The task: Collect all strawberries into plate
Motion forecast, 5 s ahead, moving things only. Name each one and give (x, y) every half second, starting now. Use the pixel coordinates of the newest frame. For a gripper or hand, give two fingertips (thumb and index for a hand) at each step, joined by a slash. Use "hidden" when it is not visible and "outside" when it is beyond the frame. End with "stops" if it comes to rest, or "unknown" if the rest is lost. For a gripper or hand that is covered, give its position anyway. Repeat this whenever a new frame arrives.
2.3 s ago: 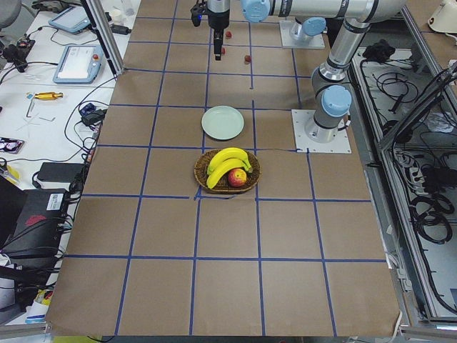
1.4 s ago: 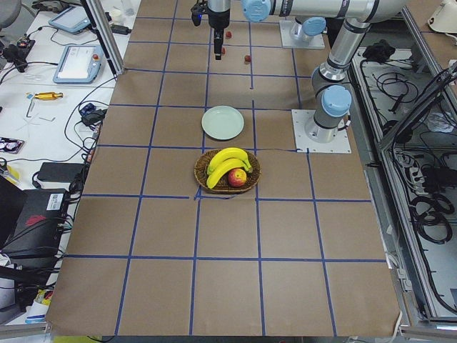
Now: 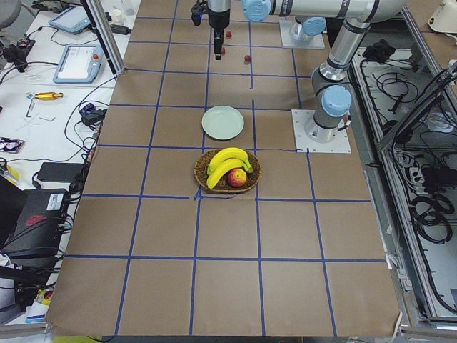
robot's right gripper: outside (220, 13)/(220, 3) (225, 25)/(225, 15) (230, 36)/(230, 27) (230, 39)/(230, 30) (230, 39)/(229, 31) (229, 39)/(229, 33) (228, 37)/(228, 34) (220, 30)/(220, 27) (215, 32)/(215, 29) (217, 49)/(217, 46)

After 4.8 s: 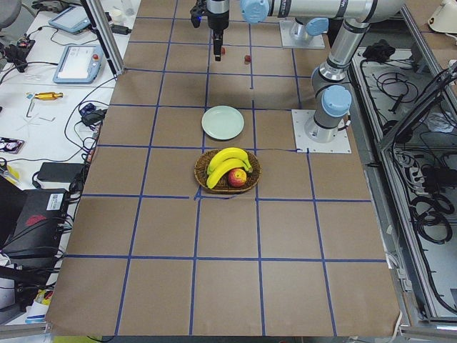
robot's right gripper: (216, 42)/(216, 39) (216, 60)/(216, 56) (216, 74)/(216, 71) (218, 79)/(218, 76) (219, 80)/(219, 74) (220, 69)/(219, 58) (217, 51)/(217, 40) (221, 52)/(220, 42) (224, 56)/(224, 46) (224, 56)/(223, 48) (222, 55)/(222, 51)

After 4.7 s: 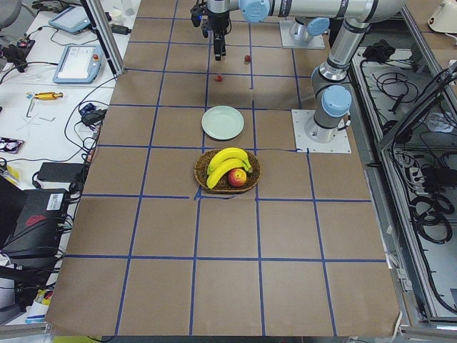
strawberry with green top: (222, 51) hidden hidden hidden (213, 75) (216, 80) (221, 87) (219, 92) (220, 96) stops
human hand: outside outside outside outside outside outside (453, 20)/(449, 25) (453, 40)/(450, 48) (454, 44)/(451, 54) (454, 43)/(448, 55) (454, 41)/(444, 55)
robot's right gripper: (224, 56)/(223, 49) (221, 54)/(221, 50) (216, 55)/(216, 52) (214, 62)/(214, 60) (211, 75)/(212, 72) (218, 85)/(219, 82) (221, 90)/(221, 86) (220, 90)/(221, 83) (221, 78)/(222, 69) (228, 55)/(228, 45) (242, 56)/(241, 45)

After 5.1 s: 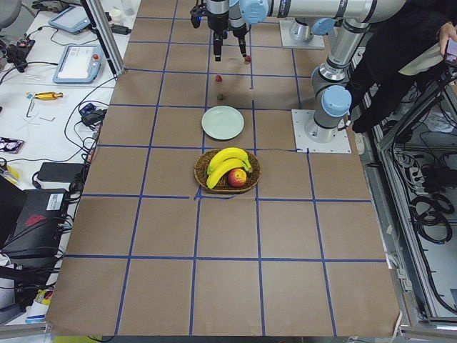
red strawberry: (248, 59) (248, 59) (248, 59) (247, 58) (243, 58) (234, 65) (230, 80) (233, 86) (232, 88) stops
human hand: (454, 40)/(443, 55) (447, 27)/(437, 43) (440, 15)/(431, 30) (434, 4)/(426, 20) outside outside outside outside outside outside outside
robot's right gripper: (244, 58)/(244, 47) (249, 63)/(248, 52) (248, 65)/(247, 55) (247, 64)/(247, 59) (242, 62)/(242, 58) (233, 69)/(234, 66) (229, 84)/(230, 80) (232, 90)/(233, 86) (233, 91)/(234, 85) (229, 85)/(231, 75) (215, 59)/(217, 49)

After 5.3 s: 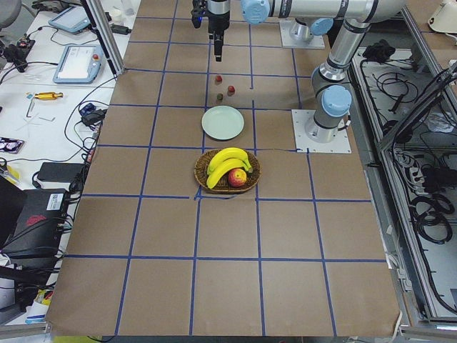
robot's left gripper: (219, 62)/(220, 48) (219, 62)/(220, 48) (219, 62)/(220, 48) (219, 62)/(220, 48) (219, 63)/(221, 49) (220, 63)/(221, 49) (219, 66)/(221, 52) (217, 74)/(218, 60) (217, 85)/(217, 73) (215, 97)/(215, 86) (216, 102)/(216, 91)
robot's right gripper: (211, 42)/(213, 33) (213, 13)/(214, 4) outside outside outside outside stops

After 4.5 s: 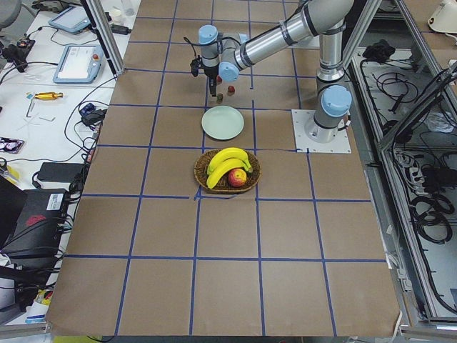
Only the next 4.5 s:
strawberry with green top: (220, 97) (220, 97) (220, 97) (220, 97) (221, 102) (222, 110) (223, 118) (225, 124) (225, 128) (226, 133)
robot's left gripper: (214, 97)/(215, 86) (217, 102)/(216, 92) (221, 104)/(221, 94) (220, 102)/(220, 96) (219, 101)/(219, 96) (221, 104)/(221, 100) (226, 120)/(227, 115) (225, 130)/(226, 125) (225, 133)/(227, 128) (224, 136)/(227, 125)

